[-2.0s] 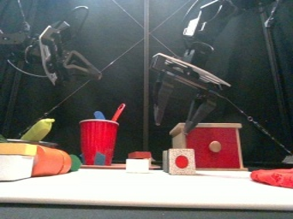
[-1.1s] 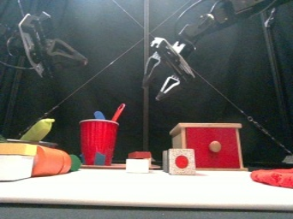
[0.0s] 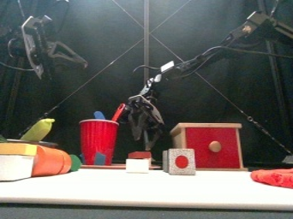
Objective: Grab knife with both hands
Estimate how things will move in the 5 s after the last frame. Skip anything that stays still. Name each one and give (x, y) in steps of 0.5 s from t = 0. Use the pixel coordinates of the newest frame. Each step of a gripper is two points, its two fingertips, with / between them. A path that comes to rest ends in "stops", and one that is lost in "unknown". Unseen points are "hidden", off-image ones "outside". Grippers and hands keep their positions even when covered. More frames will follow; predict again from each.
robot's right gripper: (134, 131)/(146, 143) (133, 146)/(147, 155) (120, 128)/(132, 138) (113, 99)/(123, 110) (113, 72)/(121, 84) (114, 66)/(122, 79) (114, 65)/(122, 78) (114, 65)/(122, 78) (114, 65)/(122, 78) (114, 65)/(122, 78) (150, 27)/(156, 42)

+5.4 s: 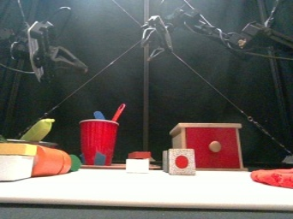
robot's right gripper: (140, 42)/(147, 57) (143, 41)/(151, 55) (165, 23)/(173, 37) (158, 48)/(165, 60) (155, 39)/(161, 57) (149, 70)/(156, 88) (140, 83)/(148, 100) (128, 87)/(136, 104) (120, 89)/(128, 106) (114, 95)/(122, 111) (112, 99)/(120, 115)

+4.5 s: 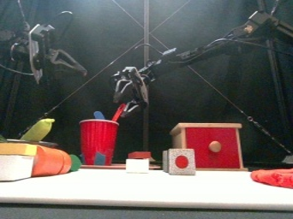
red plastic knife: (108, 132) (108, 132) (109, 132) (109, 130) (110, 120) (113, 102) (113, 82) (114, 64) (115, 54) (123, 48) (143, 39)
robot's right gripper: (114, 95)/(122, 111) (112, 99)/(120, 115) (114, 106)/(120, 118) (114, 105)/(117, 111) (118, 102)/(118, 104) (119, 77)/(119, 79) (122, 63)/(122, 64) (128, 40)/(129, 41) (130, 34)/(130, 36) (149, 22)/(149, 23) (154, 20)/(154, 22)

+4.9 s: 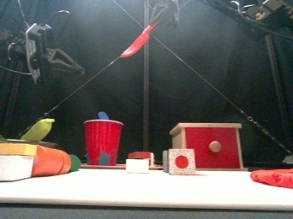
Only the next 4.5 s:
red plastic knife: (140, 41) (161, 32) (170, 33) (170, 39) (169, 45) (175, 64) (184, 84) (183, 79) (183, 79) (186, 80)
robot's left gripper: (79, 72)/(79, 66) (79, 71)/(80, 65) (80, 71)/(80, 65) (80, 71)/(80, 66) (83, 65)/(83, 56) (95, 60)/(91, 40) (114, 71)/(112, 52) (133, 79)/(134, 62) (146, 85)/(148, 70) (146, 81)/(148, 75)
robot's right gripper: (151, 22)/(151, 23) (169, 13)/(169, 15) (180, 13)/(180, 14) outside (189, 11)/(189, 13) (208, 64)/(208, 66) (216, 66)/(216, 67) (215, 61)/(214, 63) stops

